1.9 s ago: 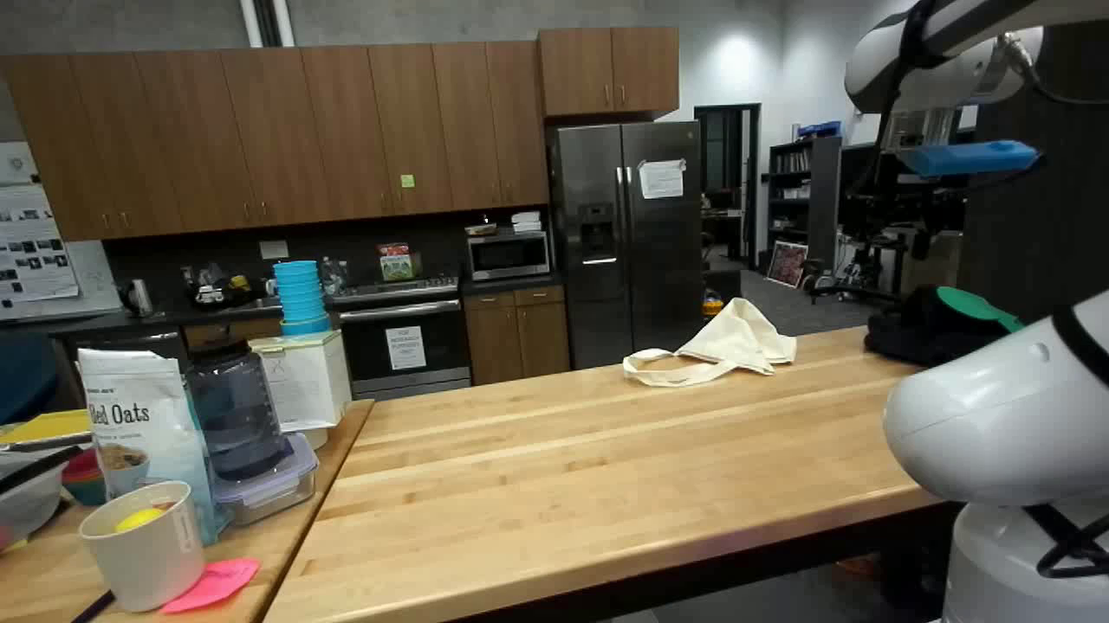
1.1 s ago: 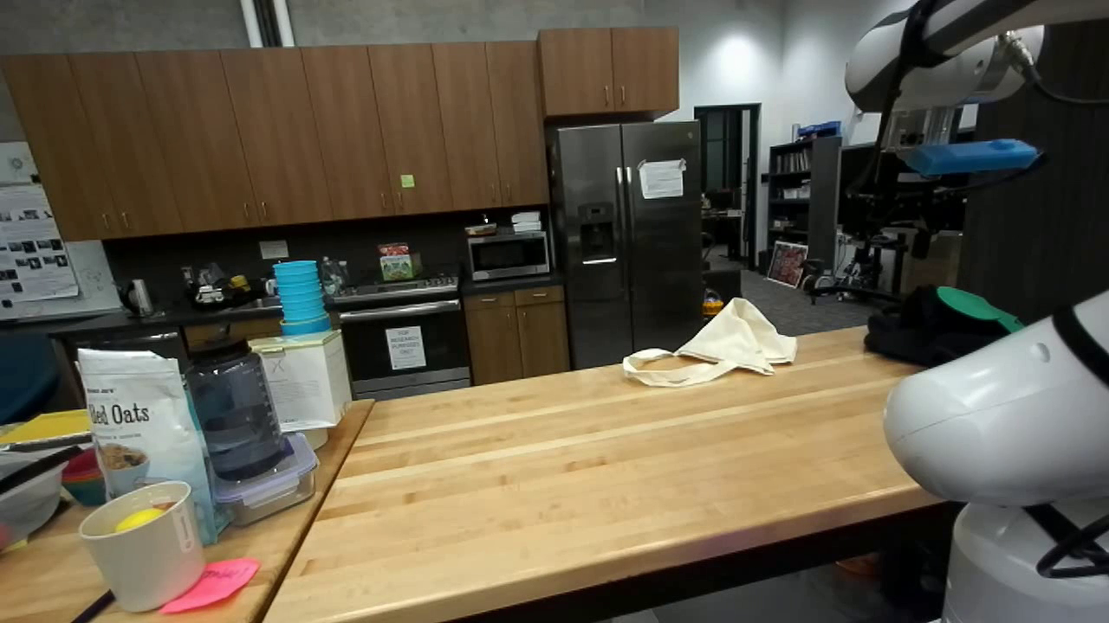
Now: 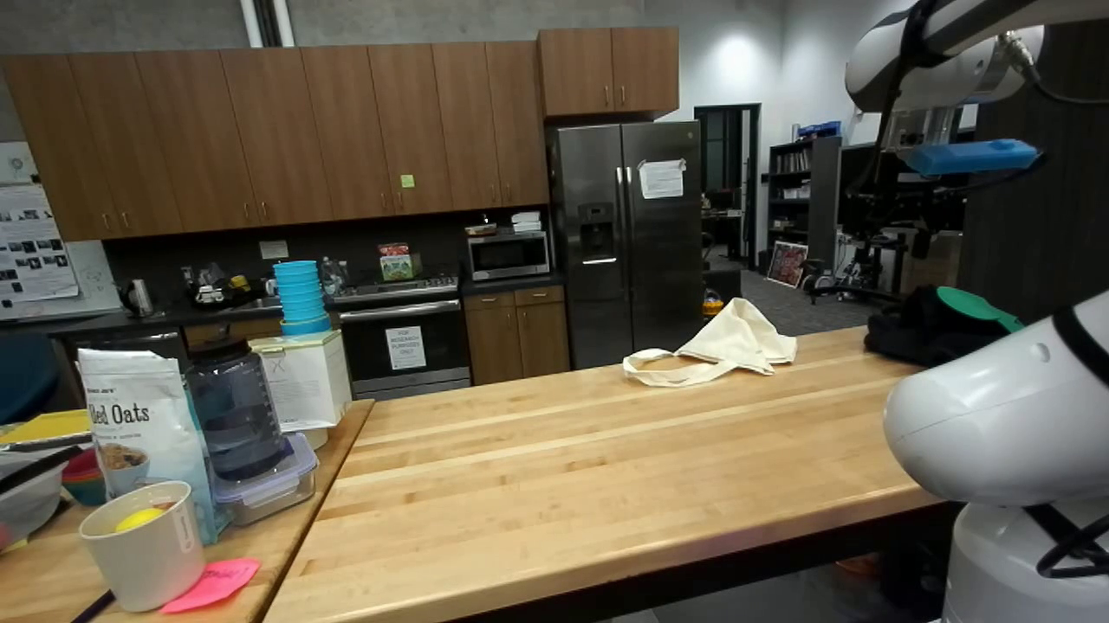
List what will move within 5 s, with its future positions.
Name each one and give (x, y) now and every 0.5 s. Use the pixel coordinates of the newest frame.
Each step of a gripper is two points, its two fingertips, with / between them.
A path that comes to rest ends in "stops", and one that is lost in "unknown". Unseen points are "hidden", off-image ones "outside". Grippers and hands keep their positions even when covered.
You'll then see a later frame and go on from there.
gripper: (915, 261)/(862, 267) (915, 261)/(862, 267) (915, 261)/(862, 267) (915, 261)/(862, 267) (913, 263)/(860, 268) (898, 247)/(847, 253) (859, 207)/(812, 215) (835, 190)/(792, 200) (831, 189)/(789, 200) (831, 189)/(789, 200) (824, 200)/(783, 211)

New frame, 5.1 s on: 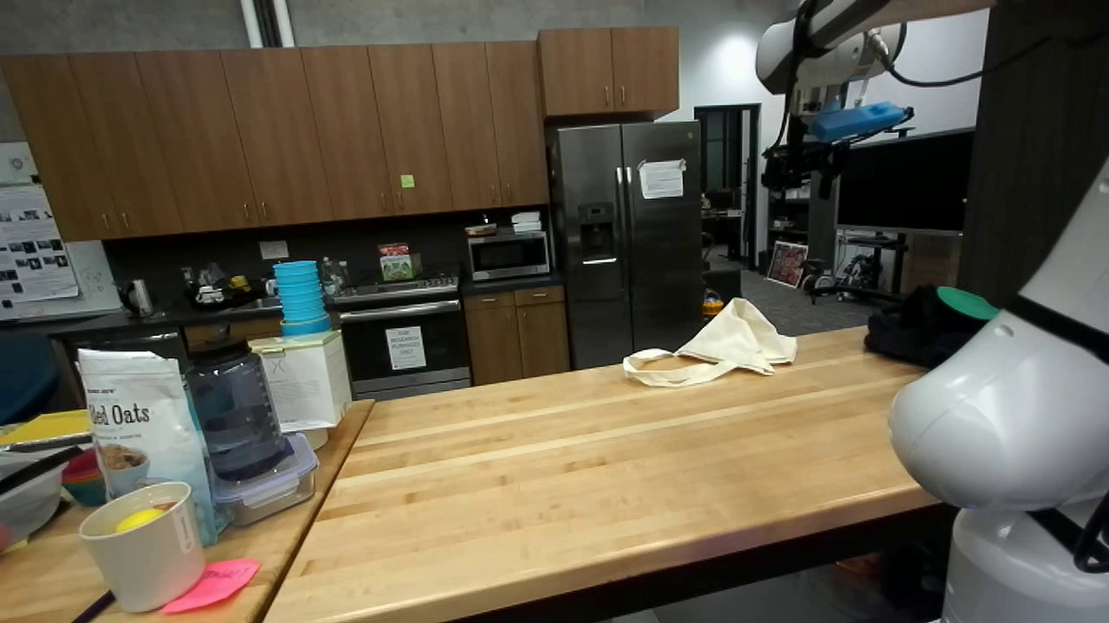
gripper: (822, 202)/(781, 212) (795, 223)/(756, 230) (791, 248)/(753, 255) (791, 247)/(753, 255) (771, 263)/(734, 268) (764, 286)/(728, 288) (755, 293)/(717, 290) (755, 302)/(717, 297) (755, 311)/(718, 307) (755, 321)/(720, 318) (748, 310)/(731, 309)

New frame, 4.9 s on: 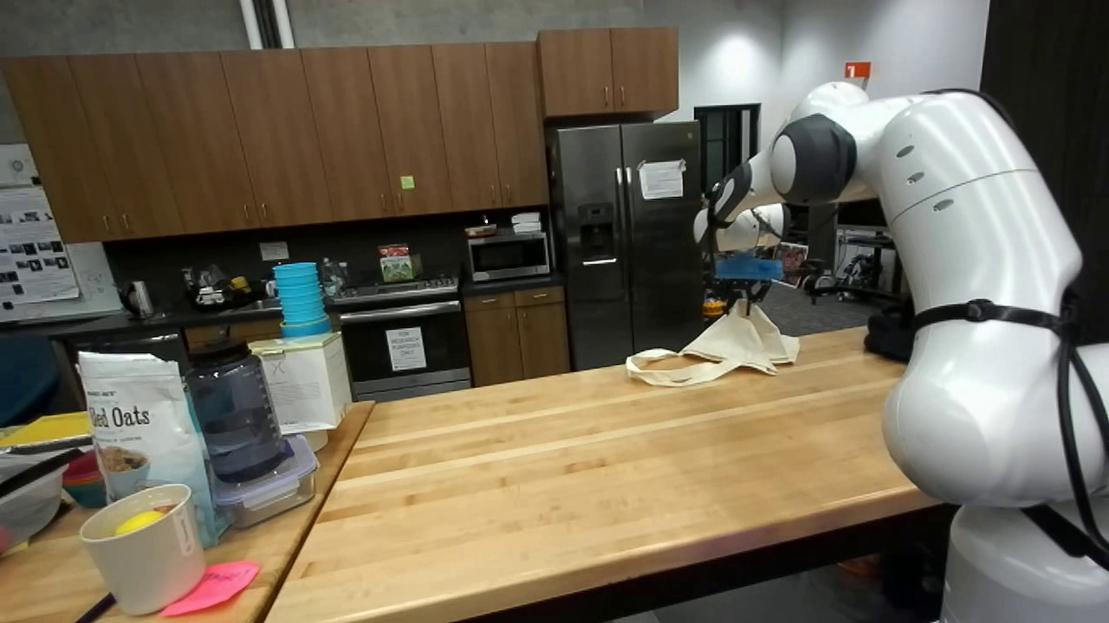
cream canvas tote bag: (733, 343) (733, 343) (733, 343) (733, 343) (733, 343) (733, 343) (733, 343) (737, 344) (747, 337) (763, 321) (772, 305)
gripper: (749, 314)/(729, 313) (749, 280)/(749, 280) (752, 277)/(748, 277) (760, 280)/(736, 279) (755, 288)/(718, 286) (752, 303)/(716, 302) (754, 319)/(722, 319) (744, 321)/(733, 321) (745, 310)/(744, 310) (765, 284)/(764, 284) (785, 265)/(784, 265)

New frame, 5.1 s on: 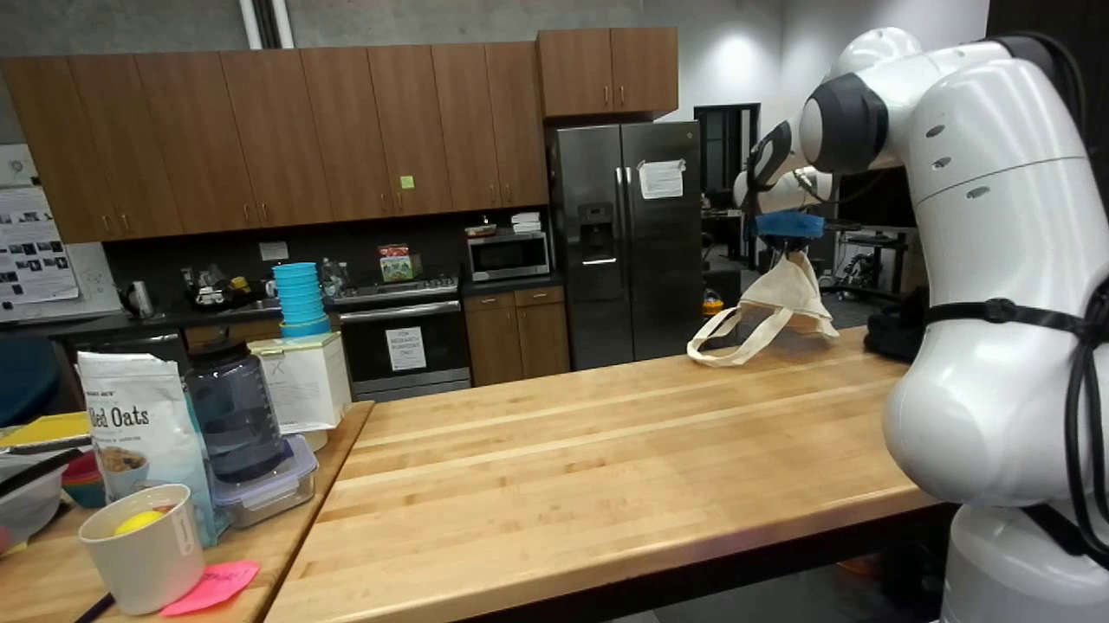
cream canvas tote bag: (775, 301) (763, 307) (752, 313) (713, 334) (674, 354) (638, 373) (609, 394) (584, 409) (570, 412) (553, 427) (526, 448)
gripper: (787, 261)/(785, 261) (778, 256)/(777, 256) (756, 269)/(754, 269) (717, 282)/(716, 282) (673, 305)/(672, 306) (638, 327)/(636, 328) (608, 345)/(607, 346) (582, 362)/(581, 363) (572, 354)/(571, 355) (551, 362)/(550, 364) (524, 380)/(522, 381)

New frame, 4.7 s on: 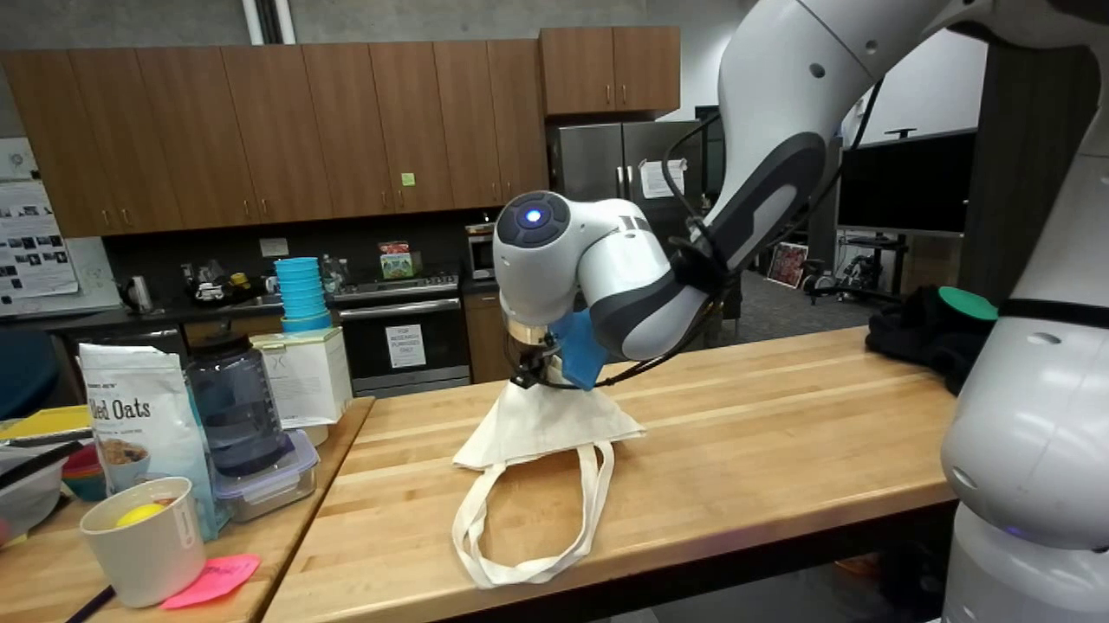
cream canvas tote bag: (542, 440) (511, 455) (489, 463) (484, 459) (472, 466) stops
gripper: (540, 374)/(539, 376) (502, 386)/(501, 388) (472, 393)/(472, 394) (476, 384)/(473, 389) (479, 373)/(462, 404) (486, 350)/(455, 396) (515, 302)/(479, 338) (579, 259)/(540, 282) (657, 245)/(619, 260) (712, 250)/(673, 260) (769, 268)/(728, 272)

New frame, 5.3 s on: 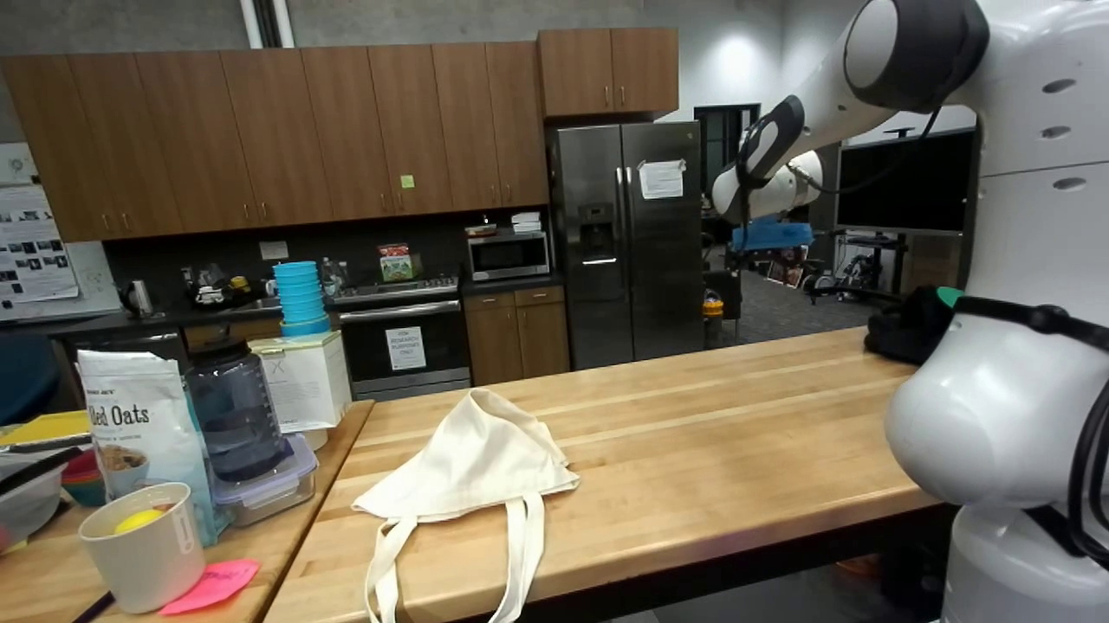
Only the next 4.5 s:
gripper: (784, 283)/(742, 285) (783, 296)/(742, 296) (778, 295)/(737, 295) (799, 291)/(757, 293) (841, 304)/(800, 305) (886, 316)/(845, 316) (917, 304)/(879, 303) (938, 300)/(902, 301) (953, 299)/(918, 298) (976, 302)/(936, 299)

